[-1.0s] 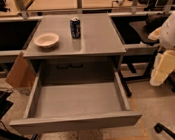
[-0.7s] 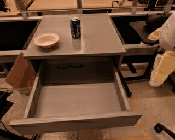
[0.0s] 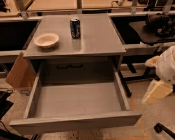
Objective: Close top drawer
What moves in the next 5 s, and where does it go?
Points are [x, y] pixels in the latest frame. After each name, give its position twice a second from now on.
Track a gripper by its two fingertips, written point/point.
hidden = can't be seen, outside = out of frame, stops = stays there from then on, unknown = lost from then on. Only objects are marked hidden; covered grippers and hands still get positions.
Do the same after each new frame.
gray wooden drawer: [77, 96] [77, 96] [77, 96] [77, 96] [77, 96] [76, 92] [76, 89] [76, 82] [76, 74] [76, 74] [76, 71]
white gripper with yellow fingers: [144, 102]/[146, 64] [136, 112]/[139, 94] [131, 126]/[131, 122] [126, 133]/[126, 129] [120, 139]/[121, 136] [112, 133]/[113, 129] [103, 126]/[104, 122] [101, 114]/[102, 110] [99, 101]/[100, 98] [98, 98]/[99, 95] [97, 92]/[98, 89]

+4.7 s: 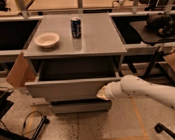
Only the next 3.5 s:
gray wooden drawer: [76, 74] [76, 70] [76, 68] [76, 67] stops
white gripper with yellow fingers: [97, 96]/[98, 93] [97, 90]/[98, 87] [98, 85]/[99, 83] [99, 81]/[100, 79] [100, 80]/[101, 77] [103, 82]/[104, 79] [106, 89]/[107, 87] [119, 92]/[120, 89]

